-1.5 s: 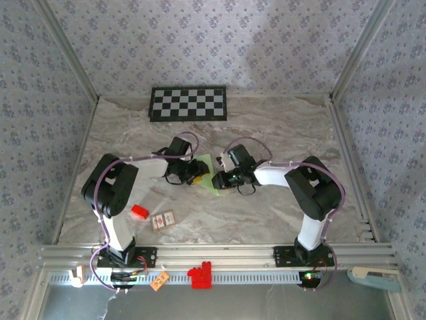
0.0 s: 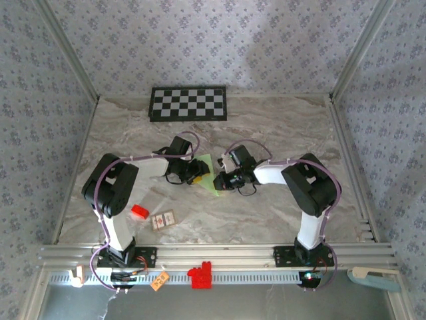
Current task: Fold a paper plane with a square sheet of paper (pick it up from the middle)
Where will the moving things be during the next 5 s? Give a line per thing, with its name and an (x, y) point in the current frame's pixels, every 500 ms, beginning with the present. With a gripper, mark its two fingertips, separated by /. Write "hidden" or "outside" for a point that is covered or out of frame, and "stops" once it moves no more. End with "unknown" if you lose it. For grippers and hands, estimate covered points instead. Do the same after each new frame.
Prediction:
robot's left gripper: (201, 179)/(208, 174) (198, 171)/(205, 167) (207, 171)/(210, 169) stops

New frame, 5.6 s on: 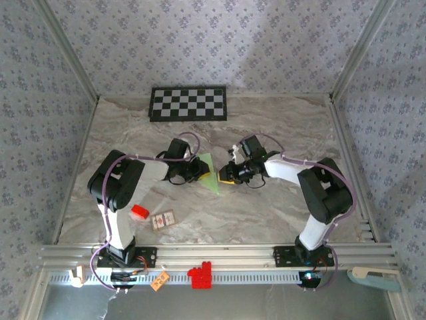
robot's right gripper: (219, 179)/(223, 180) (215, 181)/(219, 182) (213, 183)/(216, 184) (211, 183)/(215, 183) (212, 183)/(213, 183) (213, 183)/(214, 183) (214, 182)/(218, 183) (213, 183)/(214, 183) (212, 185)/(214, 186) (213, 187)/(215, 187) (214, 192)/(216, 192)

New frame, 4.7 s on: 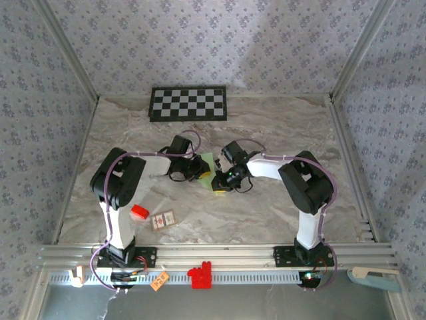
robot's left gripper: (209, 174)/(210, 172) (209, 174)/(210, 173) (209, 174)/(210, 172) (208, 173)/(210, 171) (205, 170)/(207, 168) (192, 158)/(194, 156) (187, 151)/(190, 150) (205, 170)/(207, 169) stops
robot's right gripper: (213, 190)/(215, 191) (217, 195)/(219, 195) (215, 184)/(216, 184) (216, 187)/(217, 187) (217, 186)/(218, 186) (218, 186)/(218, 186) (219, 186)/(219, 186) (220, 187)/(222, 187) (215, 181)/(215, 181) (215, 182)/(216, 182) (227, 193)/(229, 193)

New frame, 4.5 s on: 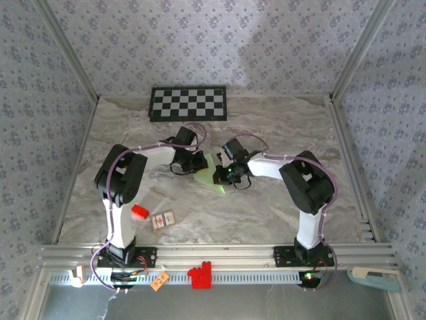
green folded paper: (208, 173) (207, 173) (207, 173) (207, 172) (206, 170) (205, 163) (204, 144) (203, 135) (203, 133) (203, 133) (200, 137)
robot's left gripper: (204, 169)/(206, 169) (205, 169)/(207, 168) (195, 157)/(203, 151) (188, 168)/(195, 161) (188, 169)/(195, 162) (192, 164)/(197, 156) (203, 151)/(207, 145) (207, 148)/(209, 144) (209, 145)/(211, 142) (210, 144)/(211, 143) (208, 149)/(209, 148)
robot's right gripper: (215, 182)/(216, 182) (227, 193)/(229, 193) (215, 168)/(222, 169) (211, 173)/(216, 173) (210, 176)/(213, 176) (210, 164)/(210, 164) (208, 145)/(208, 145) (208, 138)/(208, 138) (207, 133)/(207, 134) (208, 133)/(208, 134) (217, 134)/(219, 139)

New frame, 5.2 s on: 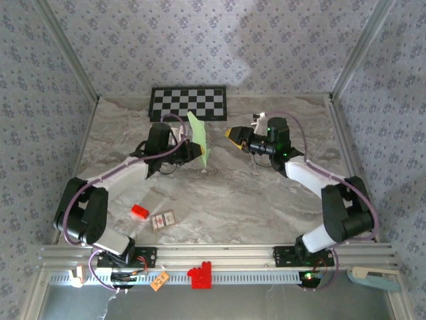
green folded paper: (198, 139) (191, 146) (183, 153) (182, 156) (188, 151) (195, 147) (197, 153) (196, 155) (195, 158) stops
robot's left gripper: (203, 152)/(204, 151) (187, 156)/(188, 157) (184, 168)/(186, 169) (187, 171)/(191, 173) (188, 167)/(189, 168) (194, 168)/(195, 168) (196, 169)/(200, 173) (190, 161)/(202, 164) (165, 175)/(176, 168) (161, 177)/(171, 167) (160, 179)/(169, 169)
robot's right gripper: (226, 134)/(230, 138) (242, 147)/(250, 151) (248, 152)/(257, 156) (248, 153)/(258, 157) (248, 153)/(258, 158) (260, 155)/(269, 161) (259, 156)/(268, 163) (252, 153)/(263, 160) (209, 149)/(222, 150) (193, 153)/(206, 151) (199, 156)/(208, 153)

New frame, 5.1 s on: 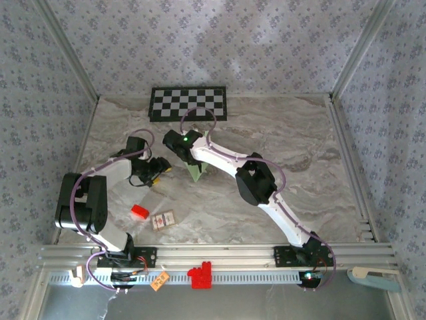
green folded paper: (196, 159) (202, 161) (206, 162) (206, 158) (204, 154) (203, 153) (206, 153) (212, 158) (217, 165) stops
robot's left gripper: (160, 179)/(169, 169) (160, 179)/(169, 169) (160, 179)/(169, 169) (168, 175)/(176, 162) (190, 169)/(196, 157) (196, 162)/(199, 158) (198, 159)/(198, 159) (204, 163)/(204, 163) (210, 171)/(211, 171) (212, 170)/(212, 170) (208, 171)/(214, 174)
robot's right gripper: (201, 156)/(210, 153) (208, 161)/(216, 158) (213, 160)/(216, 160) (216, 157)/(217, 157) (210, 159)/(211, 159) (208, 159)/(208, 159) (208, 159)/(213, 162) (227, 158)/(235, 164) (232, 162)/(236, 165) (225, 162)/(227, 163) (225, 163)/(226, 164)

